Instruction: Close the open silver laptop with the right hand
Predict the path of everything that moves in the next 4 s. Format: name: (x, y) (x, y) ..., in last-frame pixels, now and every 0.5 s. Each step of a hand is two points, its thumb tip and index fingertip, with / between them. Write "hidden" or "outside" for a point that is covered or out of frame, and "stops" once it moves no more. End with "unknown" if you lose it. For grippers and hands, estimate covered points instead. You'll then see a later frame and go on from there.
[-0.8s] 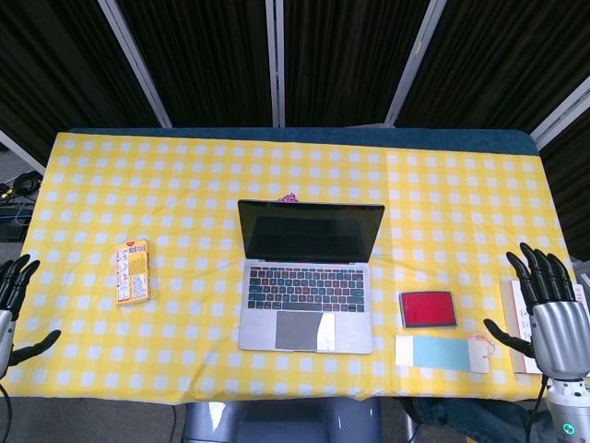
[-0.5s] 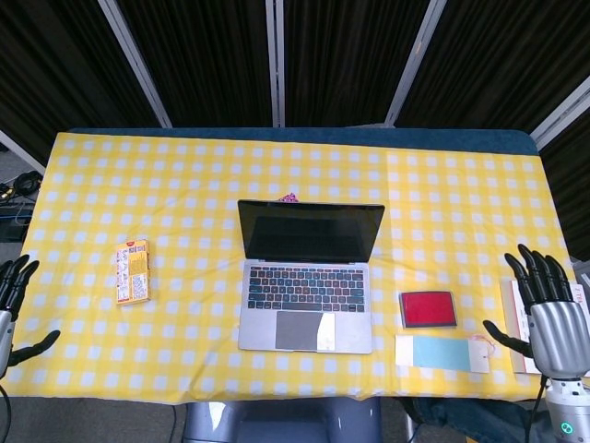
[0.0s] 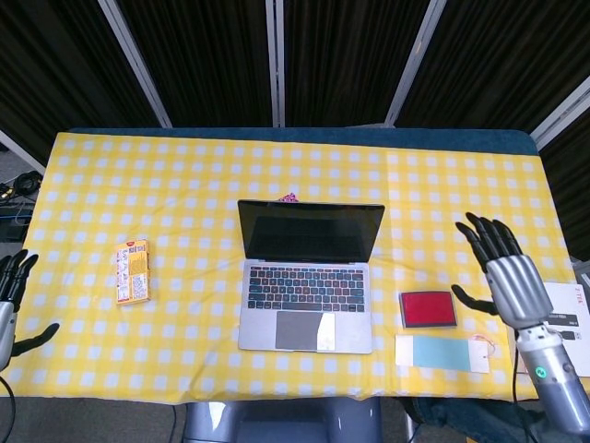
silver laptop: (308, 276) (308, 276) (308, 276) (307, 278) (305, 287) (302, 307) stops
left robot hand: (58, 325)/(37, 256) (60, 319)/(41, 250) (62, 314)/(44, 246) (62, 314)/(45, 247) (63, 315)/(47, 248) (65, 316)/(49, 248) (66, 317)/(52, 248) (68, 317)/(53, 249) (69, 317)/(56, 250)
right robot hand: (453, 286)/(456, 223) (402, 245)/(386, 195) (364, 220)/(335, 183) (352, 229)/(325, 203) (349, 250)/(321, 225) (342, 291)/(313, 269) (347, 327)/(320, 312) (355, 339)/(329, 326) (357, 343)/(329, 330)

